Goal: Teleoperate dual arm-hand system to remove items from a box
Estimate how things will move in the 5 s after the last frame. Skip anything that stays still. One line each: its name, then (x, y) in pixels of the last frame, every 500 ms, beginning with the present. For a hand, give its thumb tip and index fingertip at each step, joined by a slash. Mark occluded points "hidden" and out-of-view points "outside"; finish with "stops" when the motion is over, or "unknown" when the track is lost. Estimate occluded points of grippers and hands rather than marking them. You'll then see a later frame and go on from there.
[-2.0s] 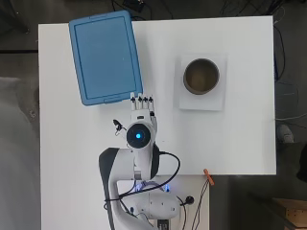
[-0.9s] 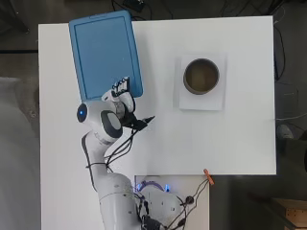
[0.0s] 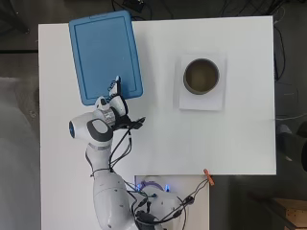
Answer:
blue plastic lid: (106, 58) (103, 57) (100, 55) (105, 48) (115, 38) (120, 32) (120, 31) (119, 27) (118, 24) stops
five-fingered robot hand: (106, 104)/(108, 89) (102, 104)/(103, 88) (99, 103)/(99, 87) (96, 103)/(95, 82) (94, 104)/(93, 75) (104, 101)/(105, 76) (118, 92)/(124, 79) (111, 79)/(120, 66) (106, 75)/(117, 61) (103, 80)/(113, 66) (108, 75)/(123, 66)

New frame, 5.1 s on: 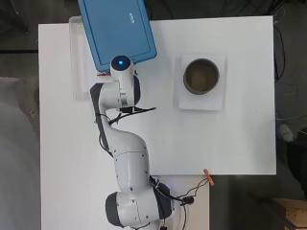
blue plastic lid: (117, 24) (109, 10) (106, 2) hidden hidden hidden hidden hidden hidden hidden hidden
red and white snack packet: (106, 66) hidden (105, 55) (105, 58) hidden hidden hidden (106, 64) (106, 63) (117, 65) (151, 73)
five-fingered robot hand: (109, 75)/(125, 66) (105, 59)/(120, 44) (98, 55)/(114, 39) (97, 60)/(108, 41) (103, 61)/(121, 48) (99, 66)/(111, 54) (99, 66)/(110, 54) (99, 66)/(109, 55) (99, 66)/(108, 54) (109, 70)/(116, 53) (142, 80)/(151, 61)

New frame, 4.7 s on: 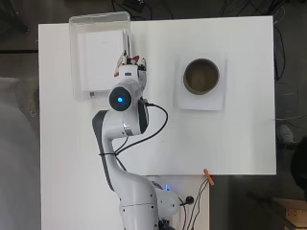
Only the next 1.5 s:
red and white snack packet: (127, 67) (171, 79) (208, 87) (214, 85)
five-fingered robot hand: (118, 73)/(125, 53) (162, 85)/(173, 68) (199, 94)/(213, 80) (206, 92)/(219, 78)

